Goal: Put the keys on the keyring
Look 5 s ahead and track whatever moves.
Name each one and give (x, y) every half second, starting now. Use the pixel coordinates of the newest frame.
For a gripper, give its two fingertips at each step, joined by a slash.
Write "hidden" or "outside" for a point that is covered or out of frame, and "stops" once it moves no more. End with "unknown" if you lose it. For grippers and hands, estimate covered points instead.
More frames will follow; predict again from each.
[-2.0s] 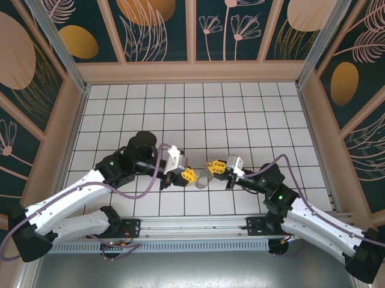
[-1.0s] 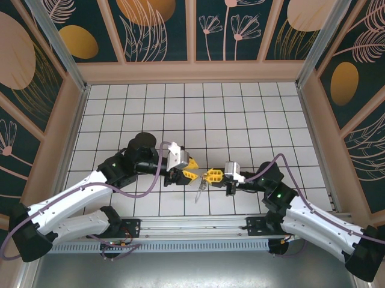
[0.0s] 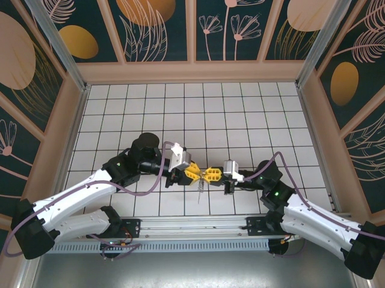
metal keyring plate with small rings: (201, 187) (199, 188) (200, 188) (199, 189) (195, 192) (195, 194) (195, 192) (193, 189) stops
robot's left gripper: (200, 173)/(200, 178) (200, 175)/(200, 175) (201, 174)/(201, 174) (200, 174)/(200, 174) (199, 172)/(199, 172) (196, 169)/(197, 175) (194, 170)/(194, 177) (196, 172)/(196, 179) (197, 176)/(197, 177) (197, 173)/(197, 173) (197, 168)/(197, 168)
robot's right gripper: (203, 175)/(203, 175) (203, 175)/(203, 175) (204, 175)/(204, 175) (204, 179)/(204, 179) (202, 183)/(202, 183) (203, 183)/(203, 183) (201, 181)/(201, 181) (200, 179)/(200, 179) (200, 178)/(200, 178) (201, 175)/(201, 175) (203, 174)/(203, 174)

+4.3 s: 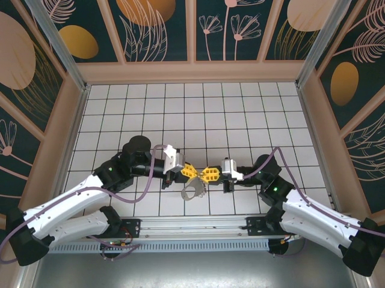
metal keyring plate with small rings: (194, 188) (193, 188) (192, 188) (193, 188) (195, 187) (191, 188) (193, 185) (196, 180) (197, 176) (198, 174) (194, 172)
key with yellow tag: (199, 176) (198, 177) (198, 178) (197, 178) (196, 177) (194, 176) (195, 176) (195, 176) (196, 172) (195, 170) (192, 169)
robot's left gripper: (197, 174)/(197, 174) (197, 169)/(197, 169) (197, 167)/(197, 167) (196, 163)/(196, 163) (191, 168)/(192, 176) (192, 173)/(192, 181) (194, 176)/(194, 178) (194, 174)/(194, 174) (194, 170)/(194, 170) (194, 168)/(194, 168) (192, 167)/(192, 167)
robot's right gripper: (200, 175)/(200, 175) (203, 174)/(203, 174) (203, 174)/(203, 174) (200, 178)/(200, 178) (199, 175)/(199, 175) (196, 175)/(196, 175) (196, 177)/(196, 177) (198, 174)/(198, 174) (203, 169)/(203, 168) (205, 167)/(205, 167) (208, 169)/(211, 161)

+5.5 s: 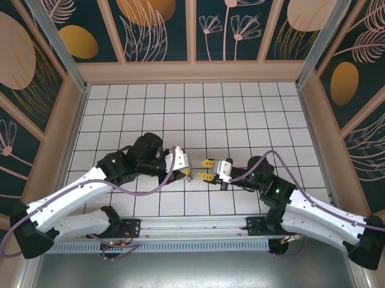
key with yellow tag: (188, 173) (188, 174) (189, 175) (190, 174) (191, 172) (192, 171) (193, 170) (195, 166) (194, 165) (191, 171) (187, 174)
robot's left gripper: (188, 171)/(188, 171) (188, 172)/(188, 172) (189, 173)/(189, 173) (189, 172)/(189, 172) (190, 171)/(190, 171) (192, 167)/(192, 167) (193, 164)/(193, 164) (192, 158)/(192, 158) (193, 157)/(193, 157) (191, 167)/(191, 167) (191, 167)/(191, 167)
robot's right gripper: (199, 173)/(201, 166) (196, 175)/(197, 169) (195, 174)/(195, 171) (194, 174)/(194, 174) (194, 174)/(194, 174) (195, 174)/(195, 174) (192, 173)/(192, 173) (194, 173)/(194, 173) (194, 174)/(195, 173) (204, 165)/(206, 158) (196, 180)/(197, 172)

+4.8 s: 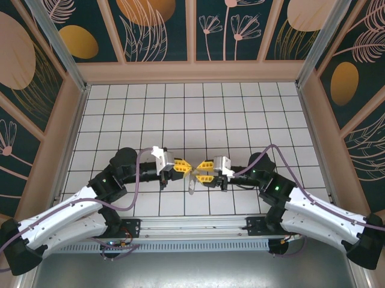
robot's right gripper: (197, 176)/(197, 169) (196, 176)/(197, 169) (194, 173)/(194, 168) (194, 171)/(194, 171) (196, 169)/(196, 169) (196, 163)/(196, 163) (196, 167)/(196, 167) (196, 168)/(196, 168) (196, 168)/(197, 163) (200, 171)/(201, 163) (198, 173)/(199, 165)

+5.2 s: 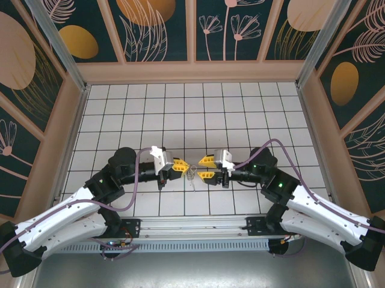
metal keyring plate with small rings: (191, 177) (192, 181) (192, 181) (192, 180) (188, 179) (182, 175) (182, 169) (182, 168) (184, 169) (188, 168) (191, 169)
key with yellow tag: (185, 172) (185, 174) (185, 174) (186, 173) (187, 173) (189, 171) (190, 167) (189, 163) (188, 162) (186, 162) (184, 162)
robot's left gripper: (189, 167)/(189, 167) (189, 169)/(189, 169) (189, 169)/(189, 169) (190, 168)/(190, 168) (189, 167)/(189, 167) (190, 162)/(190, 162) (195, 155)/(195, 155) (194, 155)/(194, 155) (191, 154)/(191, 154) (188, 154)/(188, 154) (188, 157)/(188, 157)
robot's right gripper: (198, 173)/(199, 164) (195, 169)/(196, 164) (194, 172)/(195, 166) (198, 170)/(200, 163) (193, 169)/(196, 158) (191, 161)/(198, 148) (193, 158)/(202, 145) (193, 160)/(202, 147) (194, 169)/(201, 156) (195, 176)/(200, 163) (194, 169)/(197, 162)

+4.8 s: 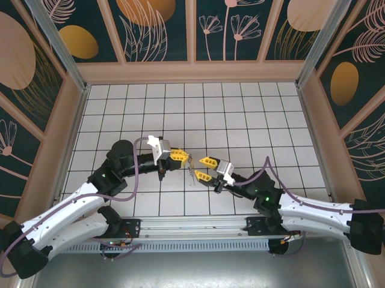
metal keyring plate with small rings: (191, 168) (189, 170) (180, 171) (184, 171) (189, 169) (189, 169) (189, 173) (187, 176) (187, 177) (188, 169) (189, 164)
robot's right gripper: (195, 170)/(199, 161) (190, 168)/(194, 160) (187, 164)/(188, 161) (187, 160)/(187, 160) (193, 155)/(193, 155) (195, 150)/(195, 149) (193, 169)/(199, 158) (186, 173)/(190, 163) (188, 165)/(188, 165) (191, 153)/(191, 153) (193, 144)/(193, 144)

